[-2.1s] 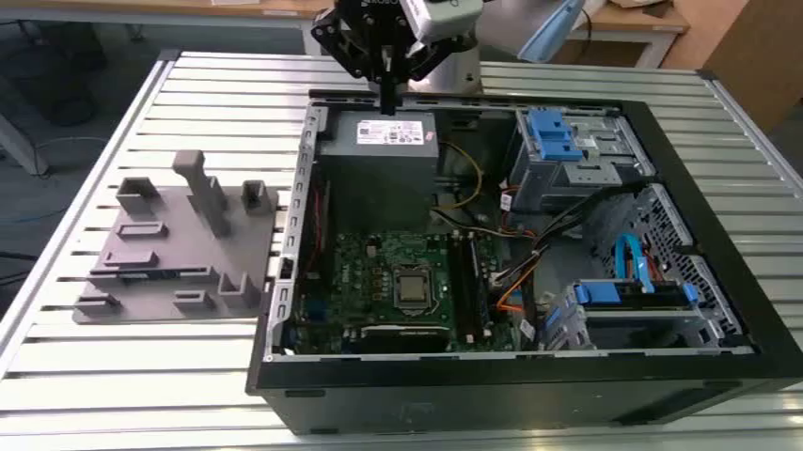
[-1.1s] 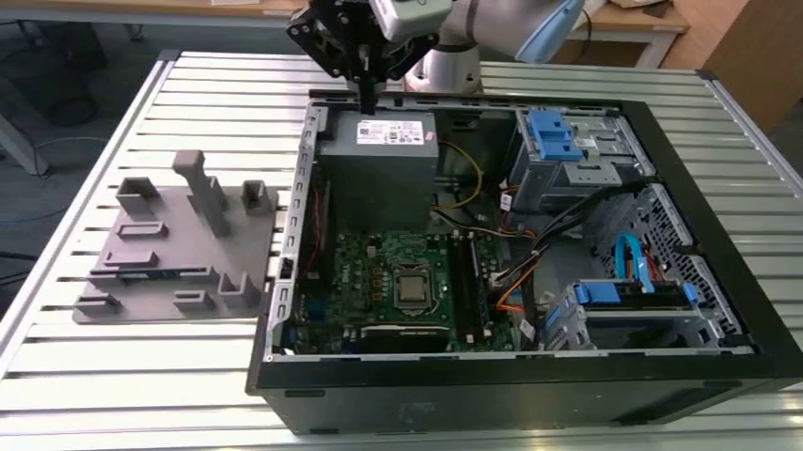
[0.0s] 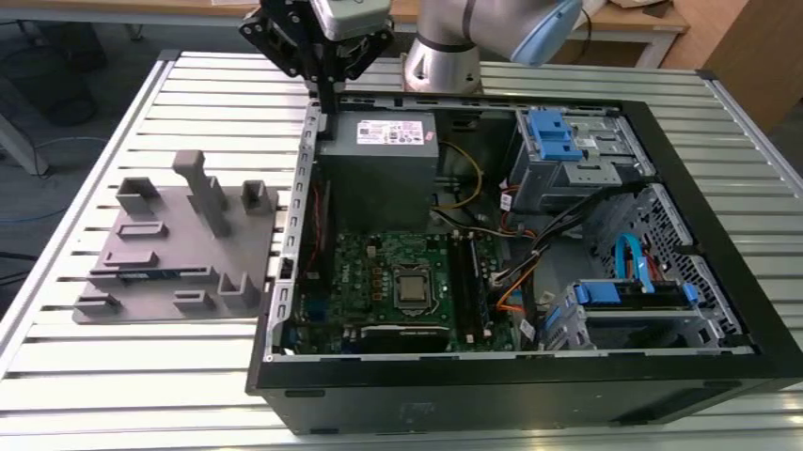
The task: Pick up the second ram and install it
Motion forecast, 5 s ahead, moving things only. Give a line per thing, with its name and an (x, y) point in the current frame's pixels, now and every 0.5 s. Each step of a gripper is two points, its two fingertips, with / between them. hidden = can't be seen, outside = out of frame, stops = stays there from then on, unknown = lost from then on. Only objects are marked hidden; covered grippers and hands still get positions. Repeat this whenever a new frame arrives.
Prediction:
gripper: (331, 110)/(330, 110) (322, 110)/(322, 110) (313, 110)/(313, 110) (305, 110)/(304, 110) (299, 110)/(298, 110) (291, 111)/(291, 111) (281, 113)/(280, 112) (270, 115)/(270, 115) (261, 117)/(261, 117) (256, 119)/(255, 119) (251, 120)/(251, 120)

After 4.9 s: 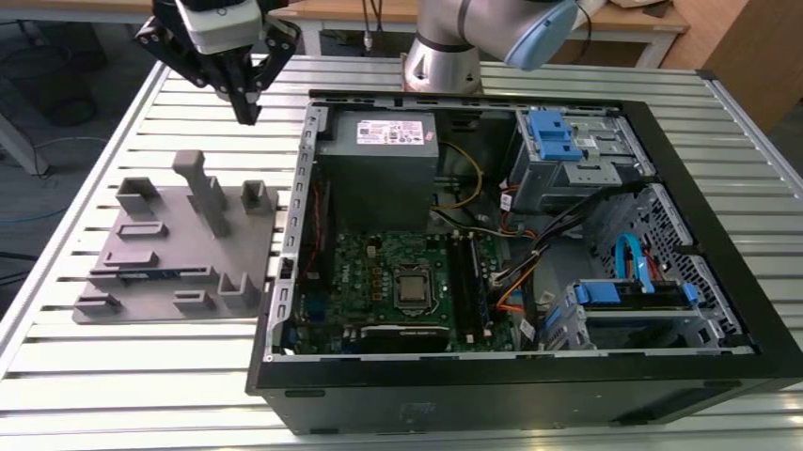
gripper: (252, 120)/(252, 120) (248, 122)/(247, 122) (246, 126)/(245, 126) (244, 129)/(243, 129) (242, 133)/(241, 133) (242, 141)/(241, 141) (243, 149)/(242, 149) (242, 155)/(241, 155) (242, 158)/(241, 158) stops

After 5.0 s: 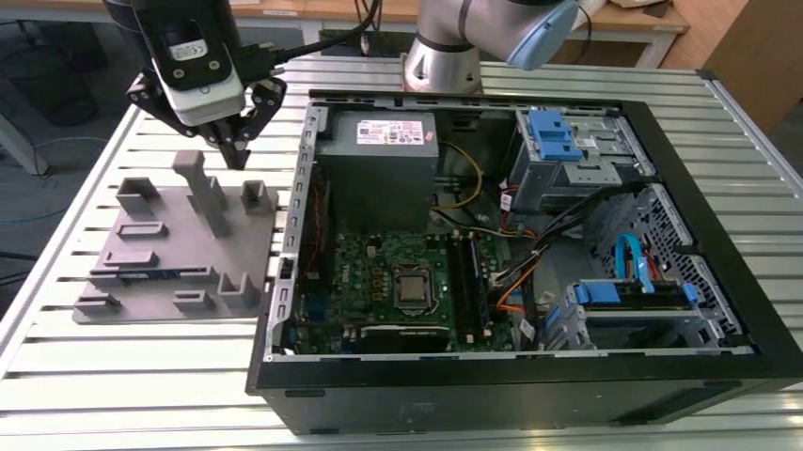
gripper: (241, 164)/(240, 164) (241, 167)/(240, 167) (241, 169)/(240, 169) (241, 172)/(240, 172) (240, 175)/(240, 175) (234, 178)/(233, 178) (220, 181)/(219, 180) (204, 187)/(203, 187) (185, 194)/(185, 194) (168, 200)/(167, 200) (153, 204)/(153, 204)

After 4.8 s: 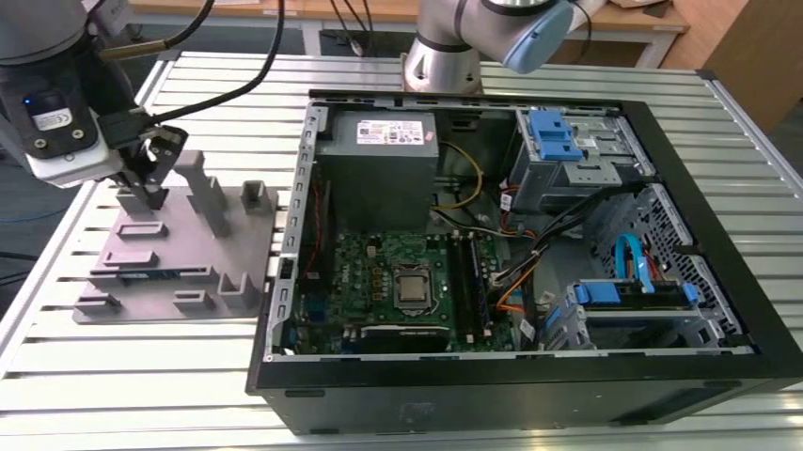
gripper: (159, 203)/(158, 203) (148, 207)/(147, 207) (142, 212)/(141, 212) (135, 216)/(135, 216) (134, 221)/(133, 221) (134, 226)/(133, 226) (132, 232)/(131, 232) (131, 239)/(130, 239) (132, 246)/(131, 246) (134, 251)/(133, 251) (139, 255)/(138, 255)

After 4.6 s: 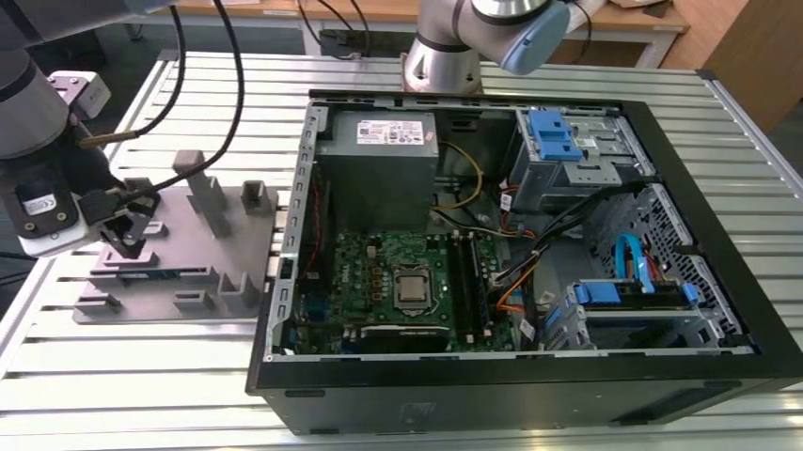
gripper: (135, 252)/(134, 252) (140, 256)/(139, 256) (144, 261)/(143, 261) (151, 264)/(150, 264) stops

